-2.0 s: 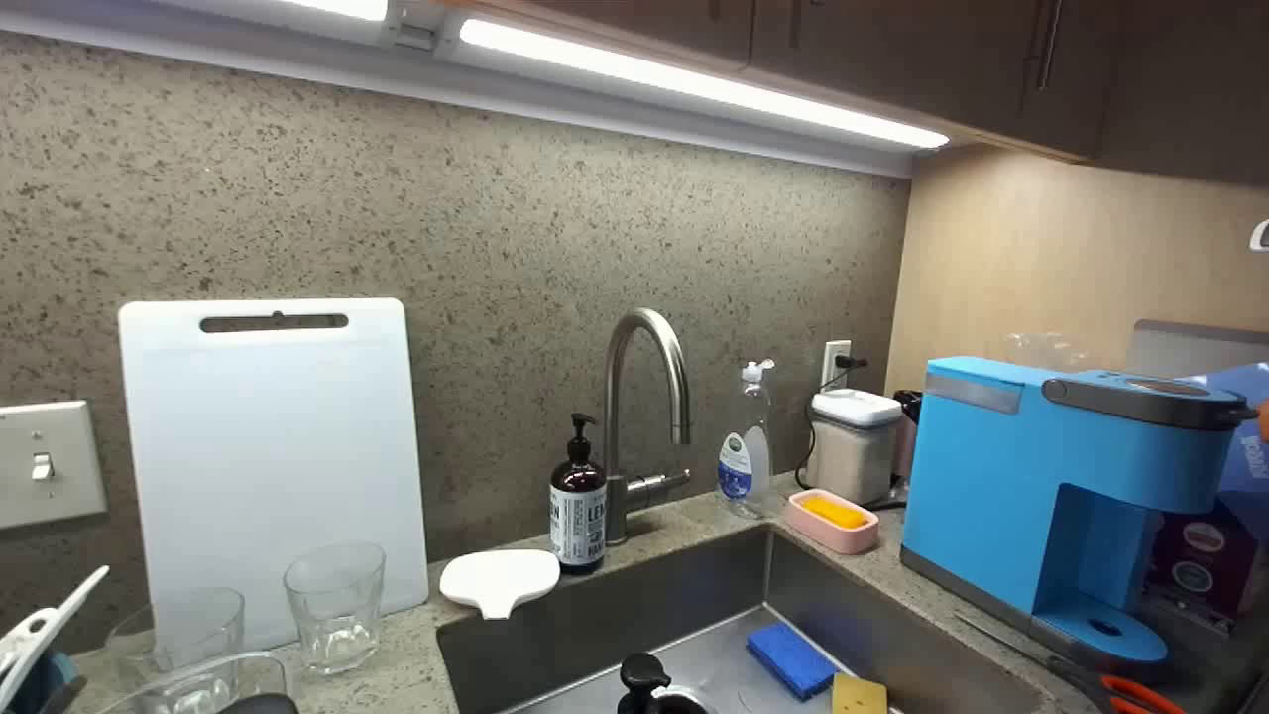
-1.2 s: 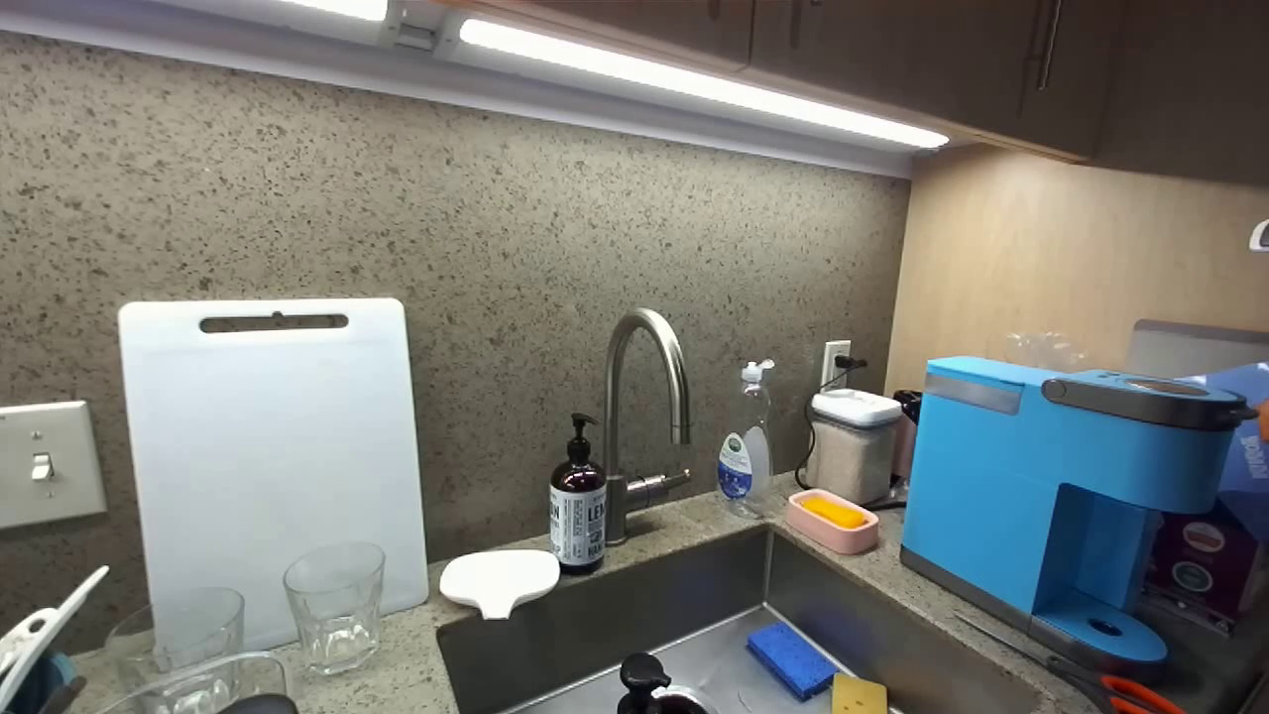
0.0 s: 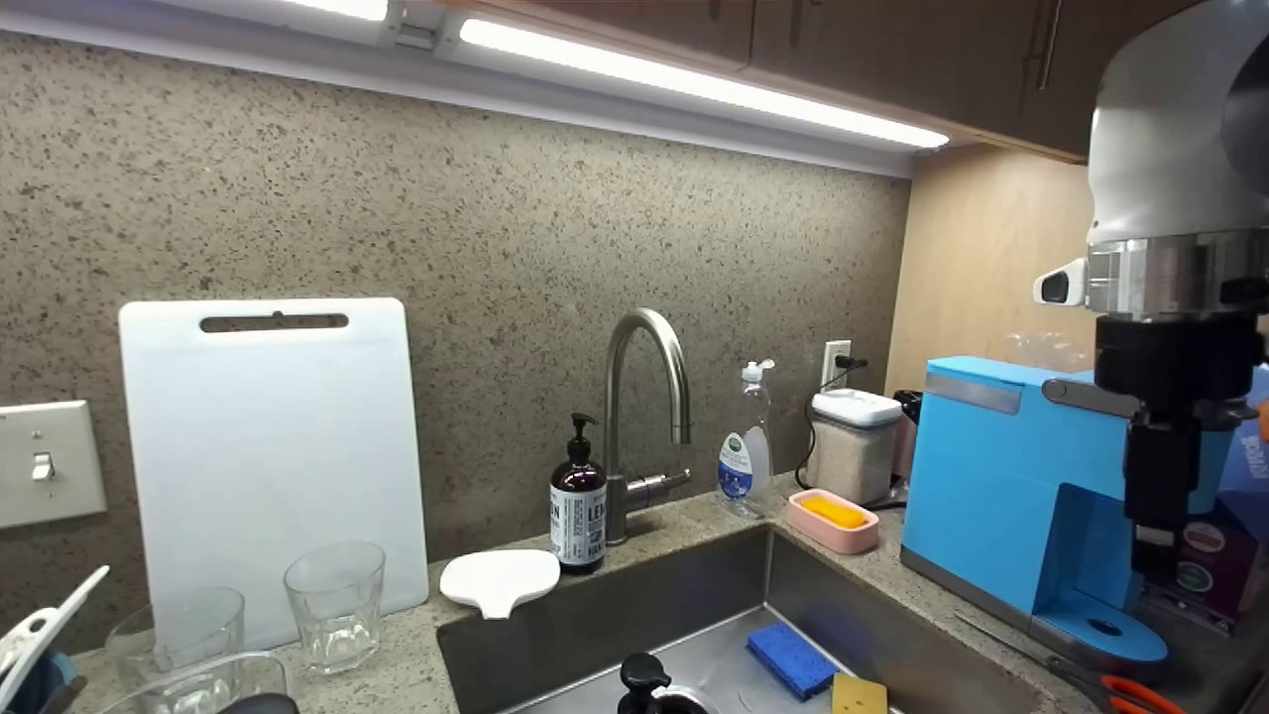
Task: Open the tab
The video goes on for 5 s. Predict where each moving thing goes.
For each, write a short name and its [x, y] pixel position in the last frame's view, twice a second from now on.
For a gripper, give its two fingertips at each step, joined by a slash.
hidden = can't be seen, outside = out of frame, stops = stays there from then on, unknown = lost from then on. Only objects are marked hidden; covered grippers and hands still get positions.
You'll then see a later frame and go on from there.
gripper: [1163, 517]/[1154, 567] [1067, 495]/[1053, 543] [935, 460]/[918, 507] [929, 458]/[911, 504] [832, 432]/[804, 469] [777, 418]/[745, 451] [778, 423]/[745, 454] [787, 443]/[754, 471] [795, 451]/[762, 477] [778, 464]/[745, 491] [757, 485]/[723, 511]

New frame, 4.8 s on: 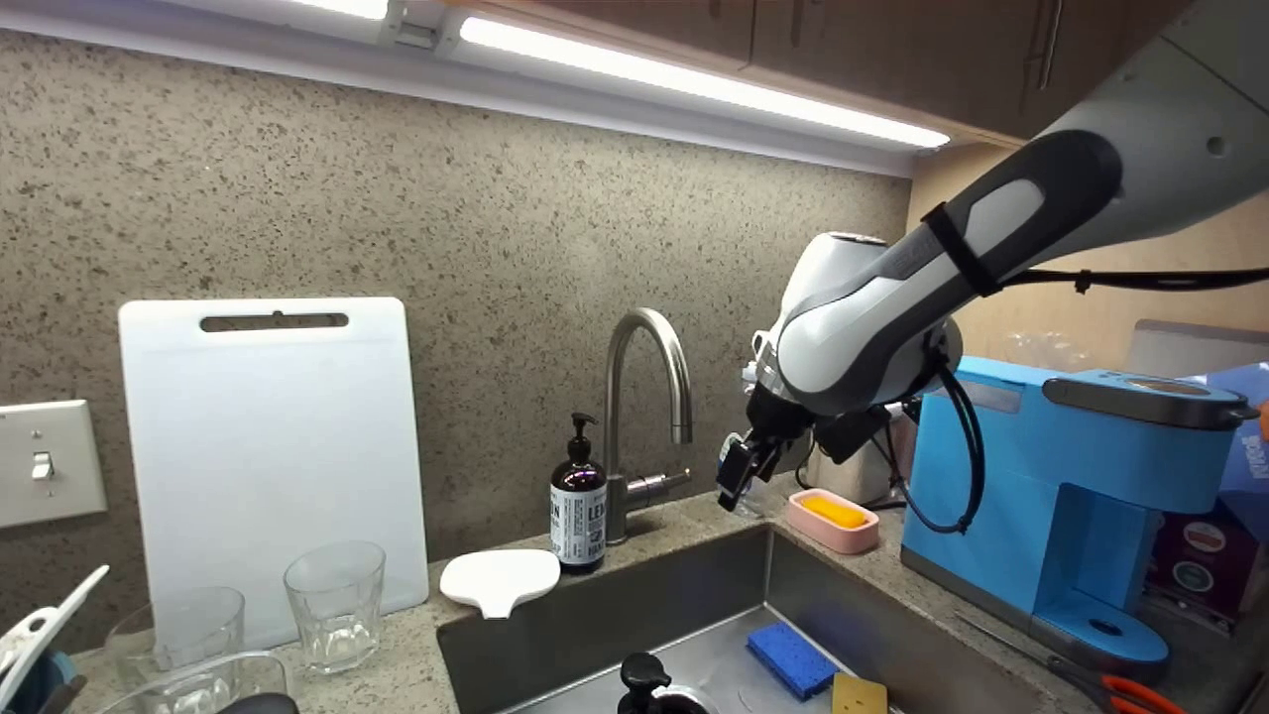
gripper: [763, 478]/[729, 505] [755, 485]/[722, 511] [732, 486]/[698, 512] [720, 472]/[686, 498] [717, 473]/[683, 498] [706, 464]/[671, 487] [705, 461]/[670, 484] [704, 460]/[668, 482] [707, 456]/[672, 478] stops

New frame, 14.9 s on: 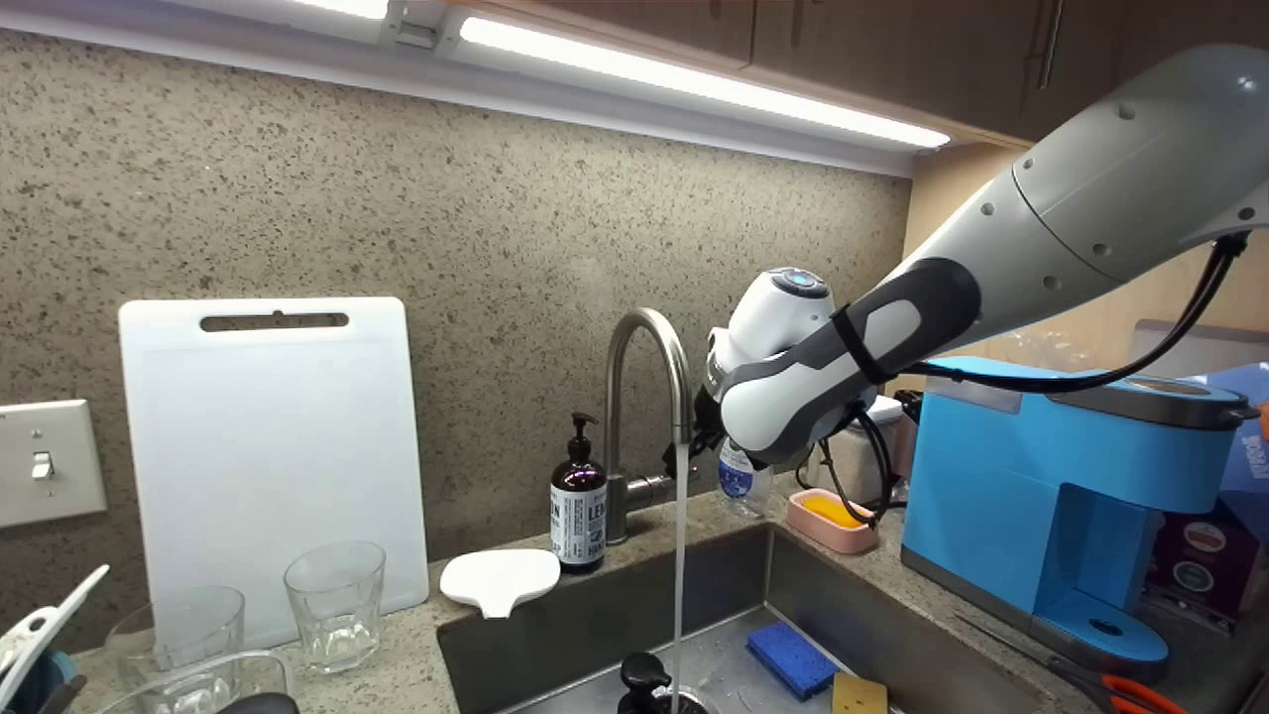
gripper: [710, 446]/[674, 473] [710, 446]/[674, 473] [710, 446]/[674, 473] [729, 457]/[693, 482] [739, 463]/[703, 488] [734, 465]/[698, 490] [725, 469]/[689, 494] [719, 472]/[685, 494] [716, 478]/[682, 502] [707, 491]/[674, 517] [704, 490]/[671, 517]

